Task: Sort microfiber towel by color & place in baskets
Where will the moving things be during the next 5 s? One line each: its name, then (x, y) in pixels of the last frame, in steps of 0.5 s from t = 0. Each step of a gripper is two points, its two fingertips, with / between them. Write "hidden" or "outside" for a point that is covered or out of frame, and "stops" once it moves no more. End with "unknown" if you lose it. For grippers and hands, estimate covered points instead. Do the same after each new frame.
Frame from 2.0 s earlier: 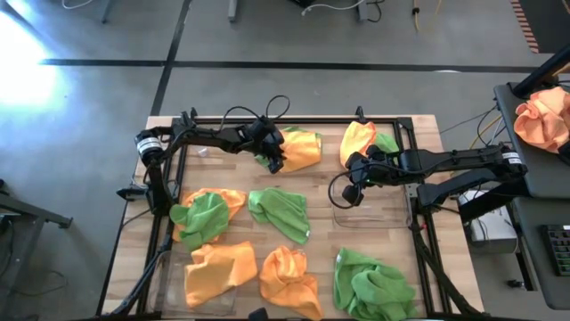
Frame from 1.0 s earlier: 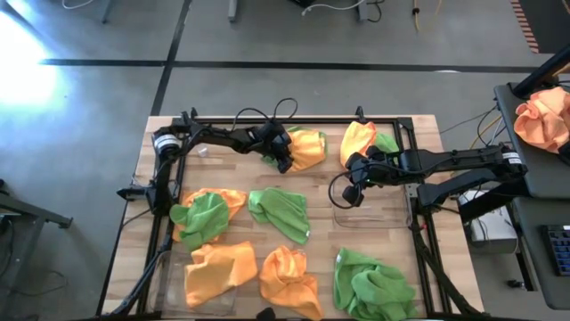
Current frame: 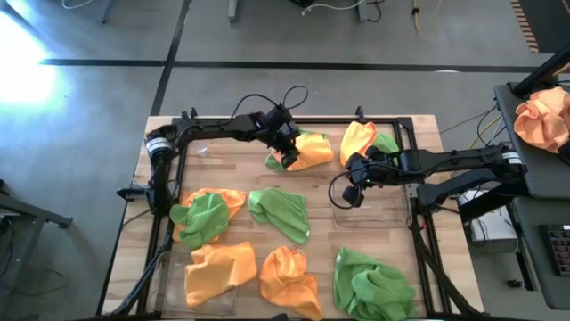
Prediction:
orange microfiber towel: (307, 152) (305, 161) (302, 171) (302, 171) (302, 171) (302, 171) (301, 171) (301, 170) (301, 170) (301, 167) (300, 157)
robot's left gripper: (298, 152)/(299, 153) (289, 141)/(289, 143) (287, 151)/(288, 153) (290, 164)/(293, 169) (297, 165)/(300, 173) (292, 167)/(296, 174) (292, 167)/(296, 174) (292, 168)/(295, 174) (293, 172)/(294, 173) (297, 168)/(297, 168) (296, 157)/(296, 157)

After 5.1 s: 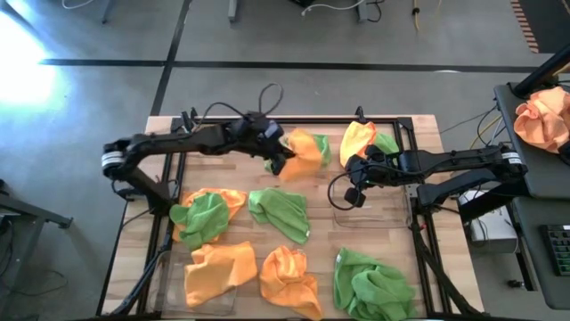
orange microfiber towel: (300, 155) (271, 175) (242, 194) (221, 217) (214, 246) (215, 263) (215, 267) (215, 270) stops
robot's left gripper: (294, 155)/(294, 155) (269, 161)/(269, 161) (238, 192)/(238, 192) (214, 215)/(214, 215) (203, 246)/(203, 246) (203, 265)/(203, 265) (198, 281)/(198, 281) (196, 280)/(200, 284) (201, 258)/(208, 264) (228, 224)/(235, 232) (240, 192)/(247, 200)

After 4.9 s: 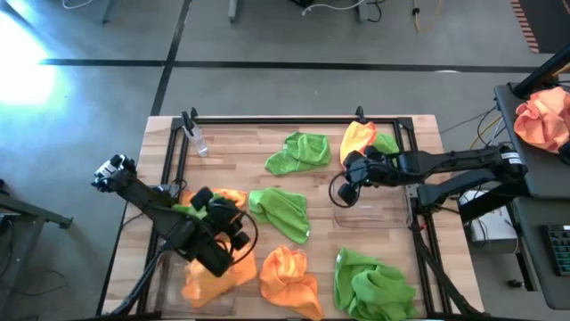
robot's left gripper: (238, 201)/(245, 209) (253, 164)/(259, 171) (273, 161)/(277, 170) (269, 157)/(273, 164) (268, 156)/(272, 164) (268, 134)/(273, 140) (266, 124)/(272, 130) (268, 126)/(273, 132) (268, 126)/(273, 132) (270, 129)/(276, 135) (274, 132)/(280, 137)
robot's right gripper: (341, 172)/(341, 172) (337, 156)/(337, 156) (336, 160)/(336, 160) (350, 159)/(350, 158) (360, 163)/(360, 162) (360, 158)/(360, 158) (375, 143)/(375, 143) (365, 153)/(365, 152) (361, 149)/(361, 148) (366, 140)/(366, 140) (364, 142)/(365, 141)

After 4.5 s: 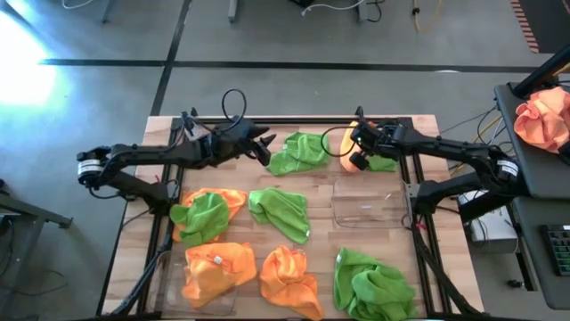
robot's left gripper: (270, 129)/(276, 135) (274, 132)/(280, 137) (275, 131)/(280, 136) (275, 130)/(280, 136) (276, 132)/(281, 137) (279, 133)/(285, 139) stops
robot's right gripper: (366, 140)/(366, 140) (364, 142)/(365, 141) (361, 143)/(366, 139) (366, 145)/(371, 141) (365, 147)/(367, 142) (360, 151)/(360, 145) (360, 150)/(359, 145) (358, 149)/(357, 144) (360, 153)/(359, 148) (358, 156)/(358, 153) (358, 155)/(358, 155)

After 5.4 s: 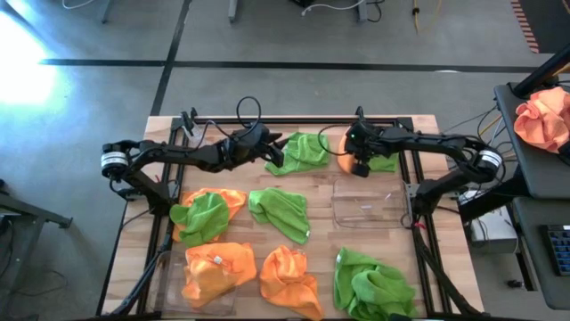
orange microfiber towel: (354, 150) (352, 145) (352, 143) (337, 144) (318, 145) (315, 146) (313, 147) (312, 149) stops
robot's left gripper: (283, 135)/(288, 140) (285, 138)/(290, 142) (296, 134)/(300, 140) (299, 126)/(303, 134) (297, 124)/(301, 132) (294, 124)/(299, 132) (295, 123)/(299, 131) (295, 124)/(299, 130) (297, 126)/(297, 127) stops
robot's right gripper: (356, 150)/(356, 150) (355, 131)/(355, 131) (351, 120)/(351, 120) (333, 115)/(333, 115) (314, 123)/(314, 123) (313, 122)/(313, 122) (310, 125)/(310, 125) (308, 126)/(308, 126) (308, 126)/(308, 126) (307, 127)/(309, 124) (315, 115)/(318, 111)

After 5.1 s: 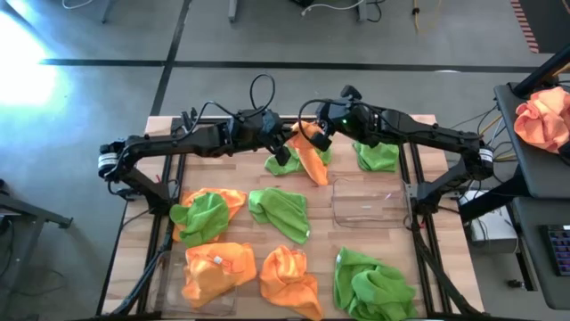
orange microfiber towel: (309, 151) (296, 160) (267, 185) (240, 227) (225, 253) (219, 266) stops
robot's left gripper: (297, 132)/(297, 132) (283, 145)/(283, 145) (249, 171)/(249, 171) (215, 220)/(215, 220) (204, 243)/(204, 244) (188, 288)/(188, 289) (176, 274)/(176, 274) (180, 277)/(180, 277) (181, 283)/(184, 287) (187, 267)/(194, 275) (178, 268)/(186, 276)
robot's right gripper: (317, 112)/(320, 109) (326, 108)/(329, 105) (326, 115)/(328, 113) (322, 130)/(324, 127) (323, 133)/(325, 131) (330, 133)/(332, 131) (333, 141)/(335, 138) (332, 147)/(335, 144) stops

